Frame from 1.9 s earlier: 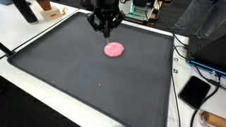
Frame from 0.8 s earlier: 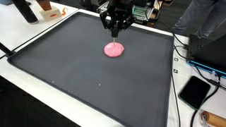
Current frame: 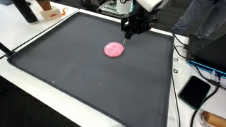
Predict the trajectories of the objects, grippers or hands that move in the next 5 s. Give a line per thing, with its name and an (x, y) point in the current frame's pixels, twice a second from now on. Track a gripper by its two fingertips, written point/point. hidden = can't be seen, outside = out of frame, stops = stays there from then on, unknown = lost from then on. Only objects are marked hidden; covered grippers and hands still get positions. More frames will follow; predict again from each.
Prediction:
thin wooden stick: (125, 40) (126, 40) (126, 38) (126, 39) (125, 41) (123, 42) (121, 44) (119, 46) (118, 45) (116, 42) (113, 34)
gripper: (124, 37)/(127, 37) (126, 37)/(129, 38) (128, 35)/(130, 37) (128, 37)/(129, 39) (127, 38)/(129, 40) (126, 39)/(127, 41) (122, 41)/(124, 43) (120, 44)/(122, 46) (118, 43)/(120, 45) (114, 38)/(117, 40) (109, 30)/(112, 31)

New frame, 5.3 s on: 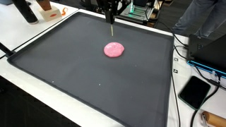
thin wooden stick: (112, 28) (114, 17) (117, 13) (117, 13) (117, 19) (117, 31) (117, 40) (117, 44) (116, 46) (116, 47) (116, 48)
gripper: (108, 22)/(111, 23) (111, 11)/(113, 12) (113, 8)/(115, 8) (113, 8)/(115, 8) (113, 14)/(116, 15) (114, 28)/(117, 29) (114, 37)/(117, 38) (114, 42)/(116, 42) (113, 44)/(116, 44) (114, 45)/(116, 46) (113, 47)/(116, 47)

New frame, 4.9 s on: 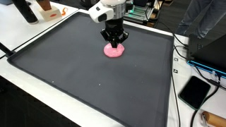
thin wooden stick: (116, 48) (116, 48) (116, 49) (116, 48) (116, 46) (115, 40) (115, 28) (115, 16) (116, 12) (112, 12) (106, 14)
gripper: (113, 47)/(116, 47) (113, 47)/(116, 48) (113, 47)/(116, 47) (114, 47)/(116, 47) (113, 44)/(116, 45) (112, 36)/(115, 37) (111, 23)/(114, 24) (111, 10)/(115, 11) (112, 6)/(116, 6) (110, 6)/(113, 7) (99, 10)/(102, 10)

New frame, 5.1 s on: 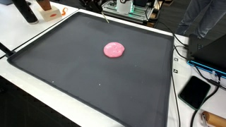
thin wooden stick: (104, 15) (101, 21) (100, 25) (100, 28) (99, 32) (98, 33) (98, 34) (98, 35) (98, 37) (97, 38) (98, 40)
gripper: (98, 12)/(101, 12) (96, 19)/(98, 18) (95, 25)/(97, 24) (96, 28)/(97, 27) (95, 31)/(96, 30) (94, 33)/(96, 32) (94, 34)/(95, 33) (94, 35)/(95, 34) (94, 36)/(96, 35) (93, 37)/(95, 37) (92, 38)/(94, 38)

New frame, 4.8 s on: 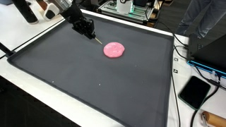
thin wooden stick: (97, 39) (99, 41) (109, 45) (118, 46) (124, 46) (127, 45) (127, 44) (126, 42) (126, 40) (123, 34) (120, 28)
gripper: (92, 38)/(94, 38) (94, 39)/(96, 39) (105, 42)/(107, 42) (116, 44)/(119, 43) (125, 45)/(127, 44) (128, 45)/(129, 43) (129, 44)/(130, 42) (129, 42)/(130, 41) (127, 41)/(128, 39) (124, 37)/(125, 35) (118, 27)/(120, 25)

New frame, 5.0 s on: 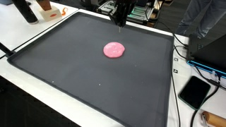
thin wooden stick: (120, 28) hidden hidden hidden hidden (108, 12) (110, 18) (114, 31) (117, 39) (118, 41) (118, 43)
gripper: (118, 27)/(120, 25) (107, 5)/(110, 4) outside outside outside outside (107, 22)/(109, 21) (112, 34)/(115, 33) (114, 38)/(116, 37) (116, 42)/(118, 40) (117, 44)/(118, 42)

